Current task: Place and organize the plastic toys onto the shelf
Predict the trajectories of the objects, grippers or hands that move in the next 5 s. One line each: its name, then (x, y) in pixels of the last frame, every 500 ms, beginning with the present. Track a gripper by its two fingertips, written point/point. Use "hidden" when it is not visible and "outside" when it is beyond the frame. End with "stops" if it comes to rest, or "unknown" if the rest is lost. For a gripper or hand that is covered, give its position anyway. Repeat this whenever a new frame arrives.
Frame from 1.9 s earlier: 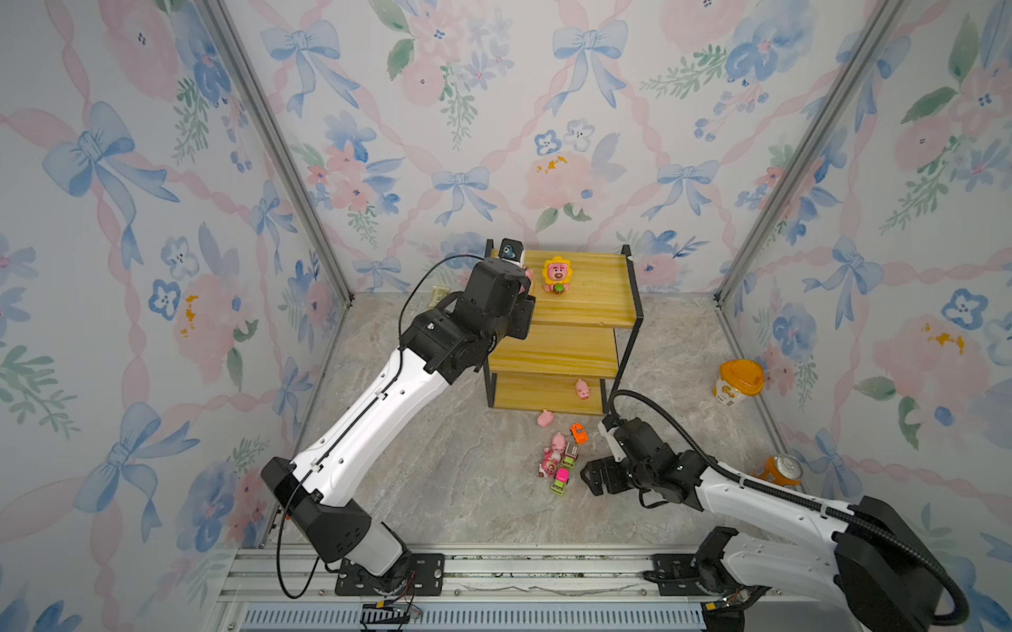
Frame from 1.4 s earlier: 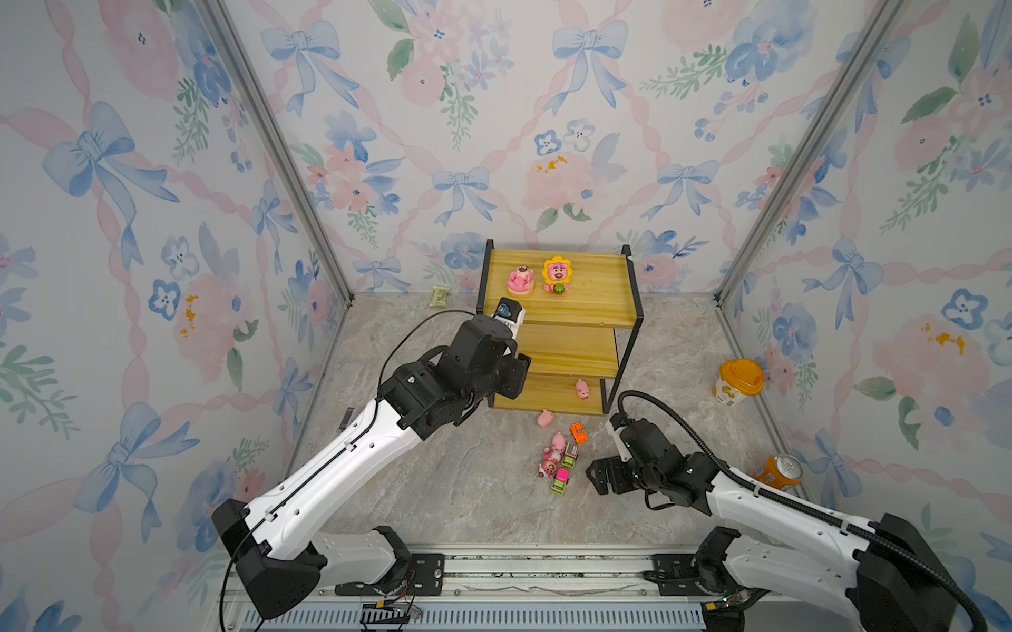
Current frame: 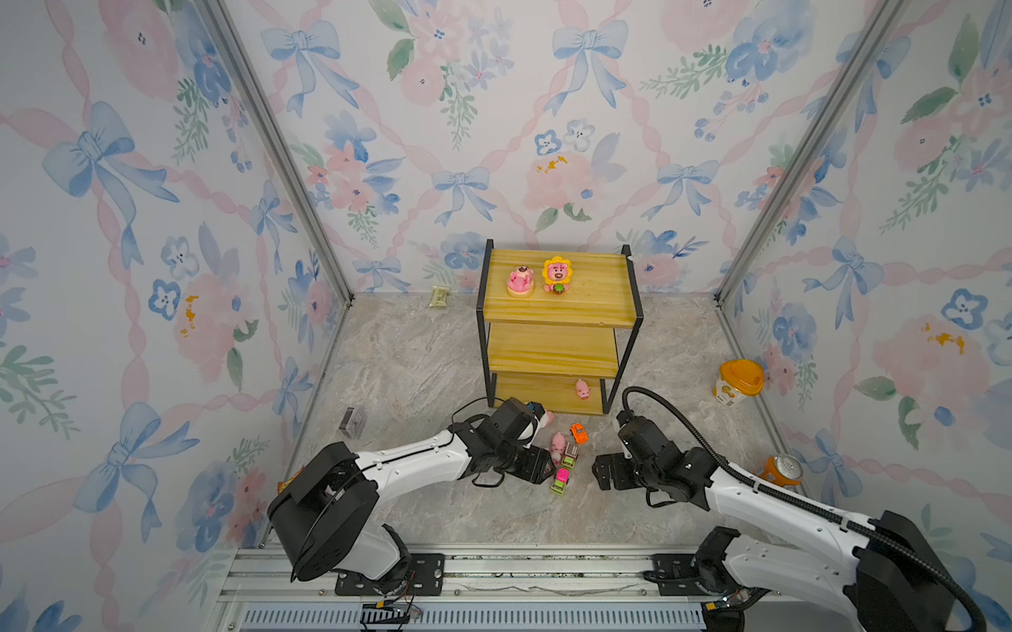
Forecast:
pink bear figurine: (547, 463) (547, 463) (547, 463) (547, 463) (540, 464) (533, 467) (538, 472) (541, 474) (531, 478) (524, 481) (518, 486)
robot's left gripper: (532, 464)/(554, 472) (528, 475)/(548, 482) (537, 464)/(556, 470) (543, 464)/(555, 467) (539, 464)/(550, 467) (529, 464)/(539, 466) (538, 469)/(548, 473) (549, 473)/(558, 478) (527, 477)/(537, 480) (521, 485)/(531, 487) (513, 482)/(534, 485)
robot's right gripper: (594, 469)/(632, 464) (593, 468)/(631, 464) (593, 468)/(631, 464) (593, 468)/(631, 464) (593, 468)/(631, 464) (593, 468)/(631, 464) (583, 473)/(617, 465) (577, 475)/(599, 464) stops

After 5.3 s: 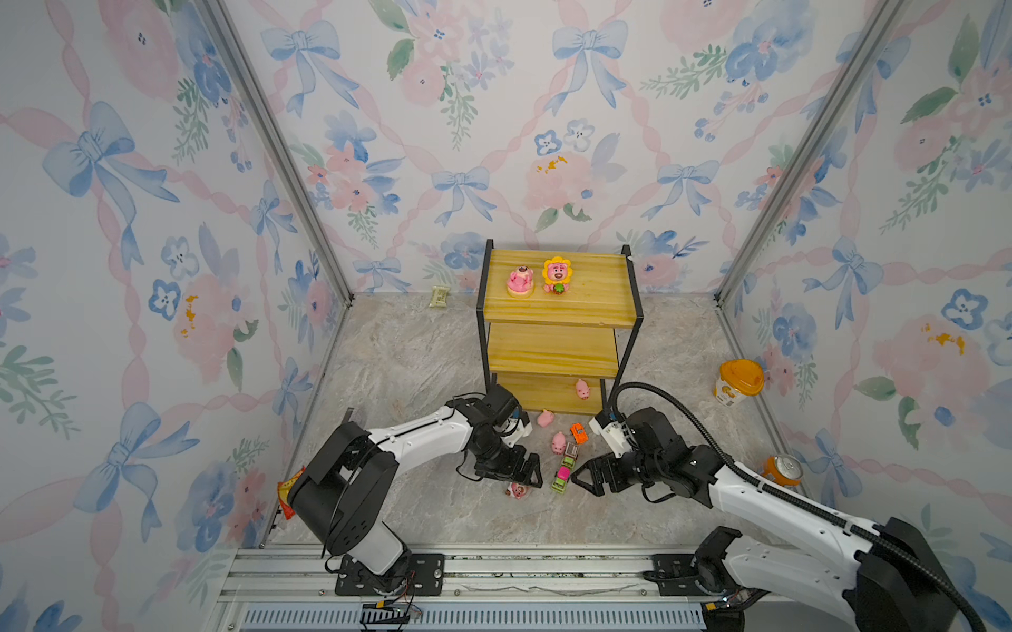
pink bear figurine: (517, 490) (521, 483) (523, 480) (523, 480) (524, 472) (526, 462) (527, 455) stops
robot's left gripper: (506, 479)/(540, 485) (492, 486)/(527, 493) (495, 493)/(519, 498) (504, 492)/(521, 495) (509, 494)/(519, 496) (509, 492)/(519, 494) (494, 474)/(510, 475) (484, 471)/(503, 471) stops
robot's right gripper: (572, 478)/(598, 467) (571, 481)/(596, 471) (566, 484)/(591, 472) (566, 482)/(592, 471) (565, 480)/(591, 469) (564, 479)/(591, 468) (542, 462)/(563, 445) (533, 465)/(547, 446) (531, 466)/(543, 448) (528, 469)/(538, 450) (530, 466)/(535, 453)

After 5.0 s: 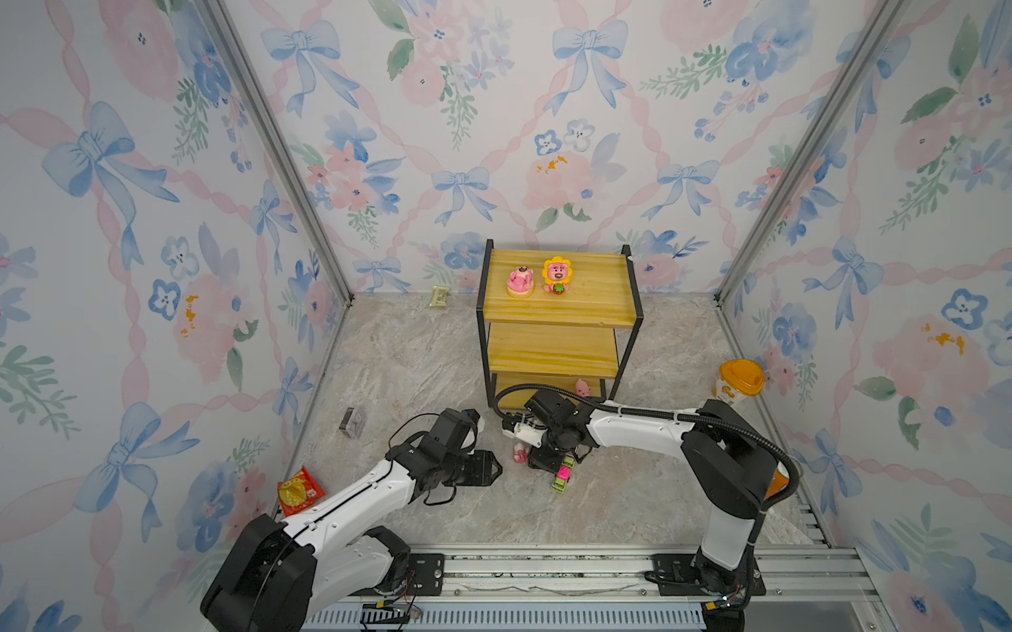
pink bear figurine: (522, 453) (496, 465) (497, 465) (499, 464) (508, 465) (525, 469) (533, 472) stops
robot's left gripper: (482, 471)/(501, 471) (482, 472)/(501, 471) (480, 471)/(499, 470) (480, 473)/(498, 471) (495, 473)/(512, 472) (511, 473)/(527, 472) (508, 472)/(524, 469) (495, 468)/(510, 464) stops
robot's right gripper: (530, 466)/(536, 453) (531, 469)/(534, 460) (524, 467)/(530, 455) (529, 465)/(536, 452) (533, 465)/(540, 452) (540, 460)/(550, 447) (537, 460)/(552, 448) (521, 469)/(538, 460) (522, 472)/(541, 464) (521, 480)/(538, 470) (528, 490)/(544, 476)

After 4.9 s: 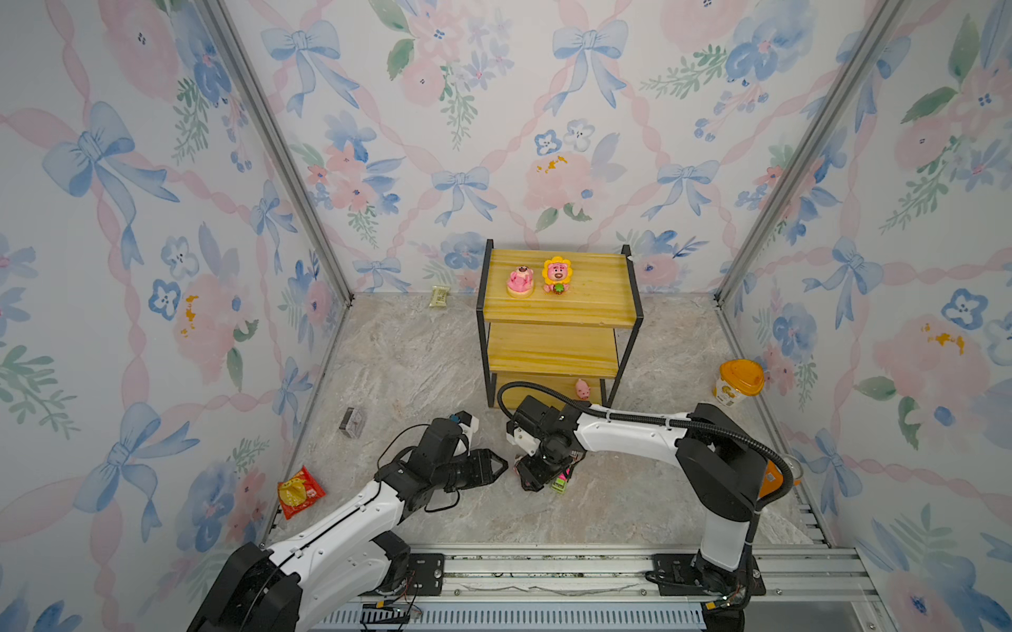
robot's right gripper: (524, 489)/(540, 477) (528, 476)/(544, 457) (520, 475)/(535, 456) (514, 477)/(529, 458) (515, 477)/(528, 459) (516, 483)/(528, 466) (516, 481)/(528, 463) (514, 476)/(525, 460) (515, 477)/(526, 461) (519, 477)/(529, 462) (524, 479)/(532, 467)

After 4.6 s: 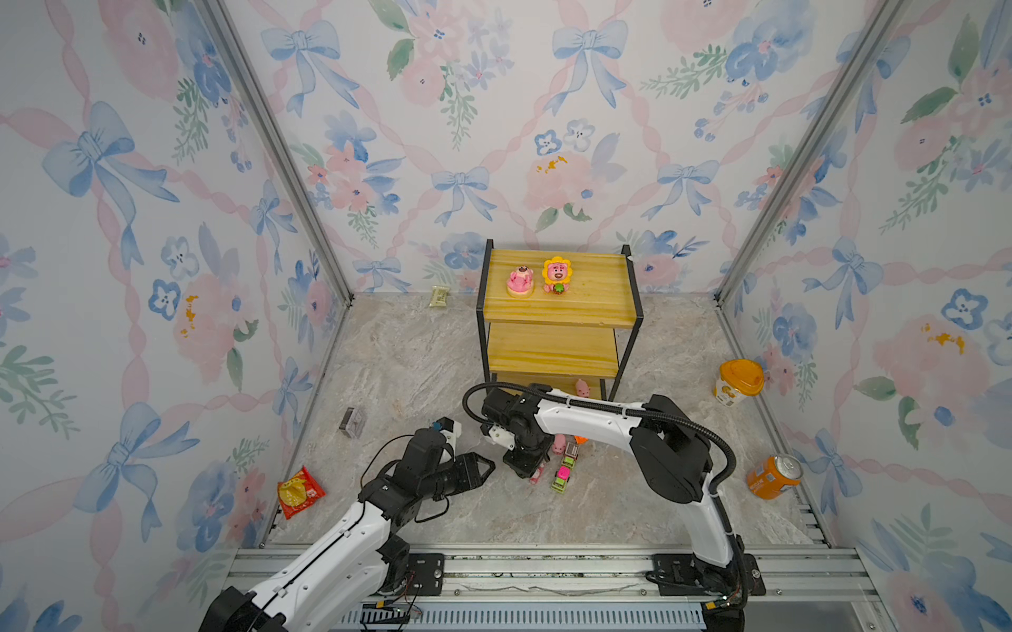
pink bear figurine: (538, 469) (536, 467) (533, 458) (552, 404) (593, 340) (624, 293) (605, 279) (609, 273) (602, 276) stops
robot's right gripper: (521, 476)/(529, 464) (524, 479)/(532, 467) (520, 466)/(528, 454) (533, 414)/(542, 402) (584, 344)/(596, 332) (613, 292)/(628, 283) (590, 278)/(605, 270) stops

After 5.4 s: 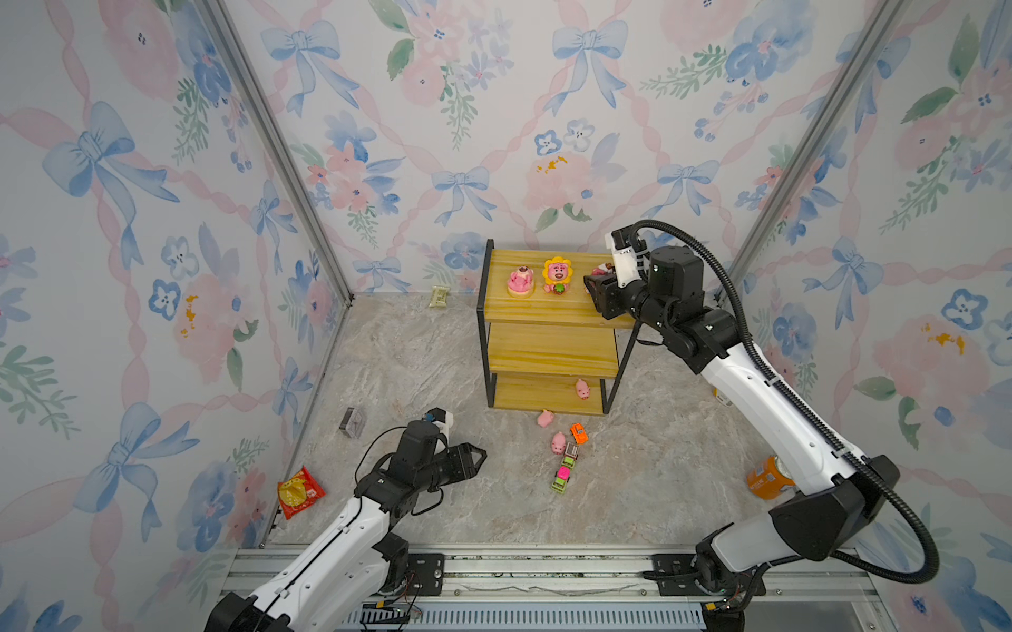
robot's left gripper: (467, 460)/(485, 455) (467, 460)/(485, 455) (466, 462)/(486, 455) (473, 463)/(493, 458) (511, 480)/(534, 487) (556, 479)/(580, 495) (528, 472)/(553, 485) (548, 479)/(571, 494) (557, 481)/(573, 490) stops
robot's right gripper: (586, 277)/(608, 269) (600, 278)/(632, 266) (622, 342)/(652, 330) (587, 452)/(612, 443) (620, 444)/(648, 447) (622, 450)/(649, 454) stops

